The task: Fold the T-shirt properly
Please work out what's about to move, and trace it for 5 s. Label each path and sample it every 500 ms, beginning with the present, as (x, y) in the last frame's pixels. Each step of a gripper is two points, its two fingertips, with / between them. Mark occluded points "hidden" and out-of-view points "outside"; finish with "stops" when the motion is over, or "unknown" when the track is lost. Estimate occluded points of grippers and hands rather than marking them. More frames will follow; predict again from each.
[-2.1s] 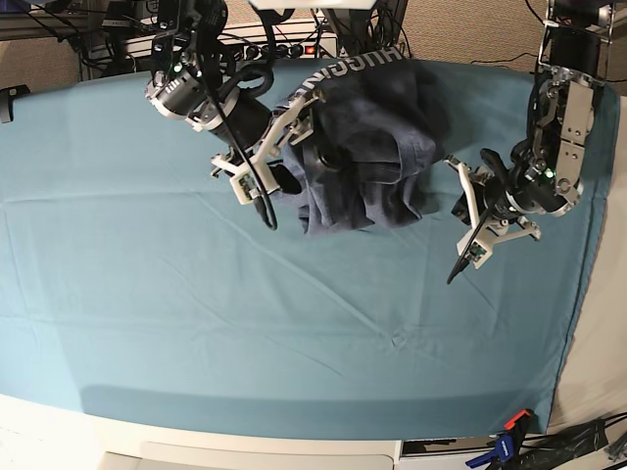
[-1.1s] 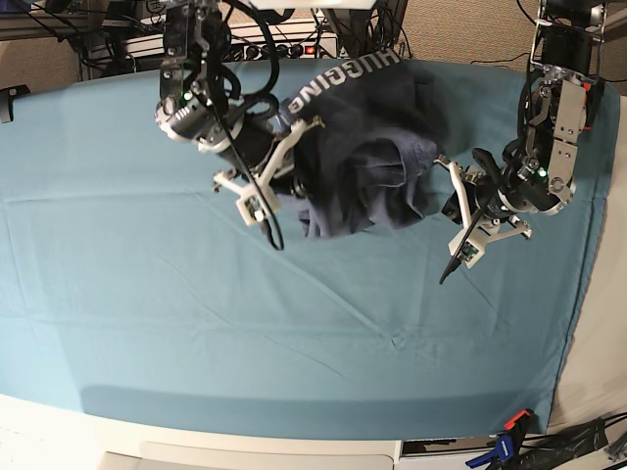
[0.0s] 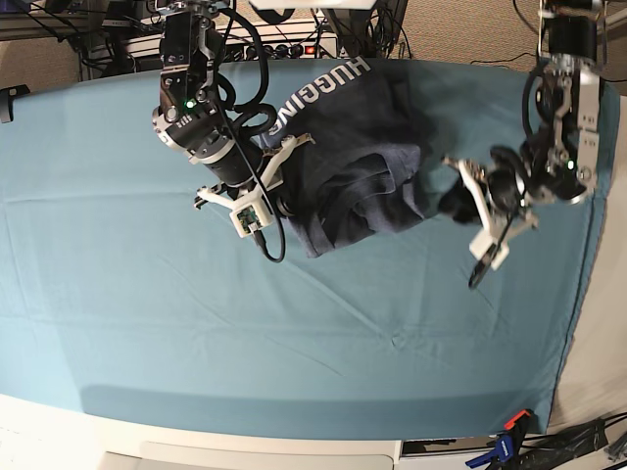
dark navy T-shirt with white lettering: (346, 157) (345, 157) (344, 158) (344, 161) (344, 161) (344, 161) (343, 163) (340, 170) stops
robot's left gripper: (456, 220)/(443, 211) (416, 178)/(403, 170) (411, 178)/(399, 170) (408, 176)/(396, 166) (411, 183)/(394, 171) (403, 180)/(397, 176) (414, 210)/(411, 208) (416, 213)/(414, 212) (422, 217)/(408, 209) (430, 218)/(416, 209) (439, 210)/(438, 210)
robot's right gripper: (292, 202)/(290, 203) (292, 197)/(290, 198) (296, 184)/(294, 185) (291, 207)/(289, 209) (291, 207)/(289, 209) (291, 207)/(289, 209) (293, 208)/(291, 209) (274, 219)/(272, 219) (296, 214)/(270, 225) (282, 268)/(259, 276) (335, 223)/(335, 223)

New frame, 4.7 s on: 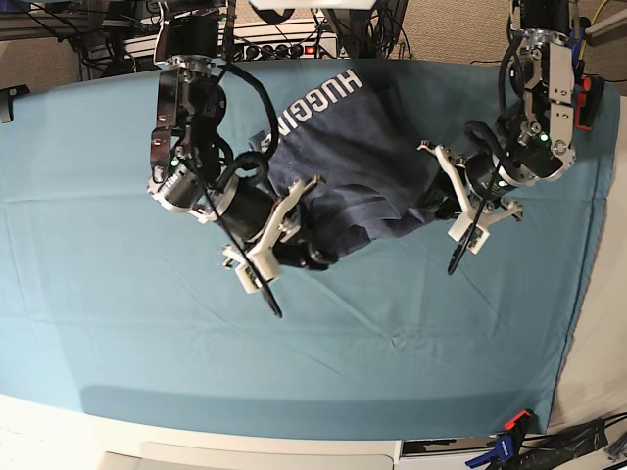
robot's left gripper: (439, 217)/(427, 209) (415, 182)/(414, 182) (406, 173)/(405, 173) (405, 173)/(404, 172) (419, 177)/(418, 176) (540, 174)/(539, 174) (537, 118)/(536, 118) (533, 49)/(533, 49) (529, 13)/(528, 13) outside outside
robot's right gripper: (330, 248)/(322, 254) (331, 210)/(330, 210) (312, 226)/(311, 226) (308, 237)/(308, 238) (297, 278)/(296, 278) (172, 243)/(171, 243) (104, 155)/(104, 155) (107, 79)/(107, 79) (124, 24)/(124, 24) outside outside

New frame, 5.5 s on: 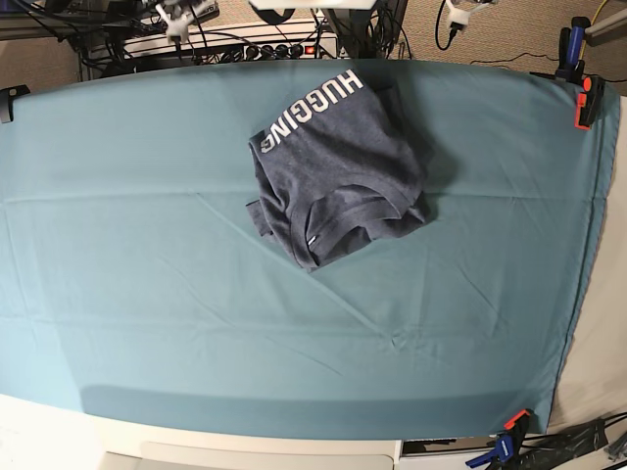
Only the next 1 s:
robot's right gripper: (205, 0)/(204, 0) (232, 13)/(231, 13) (245, 11)/(242, 11)

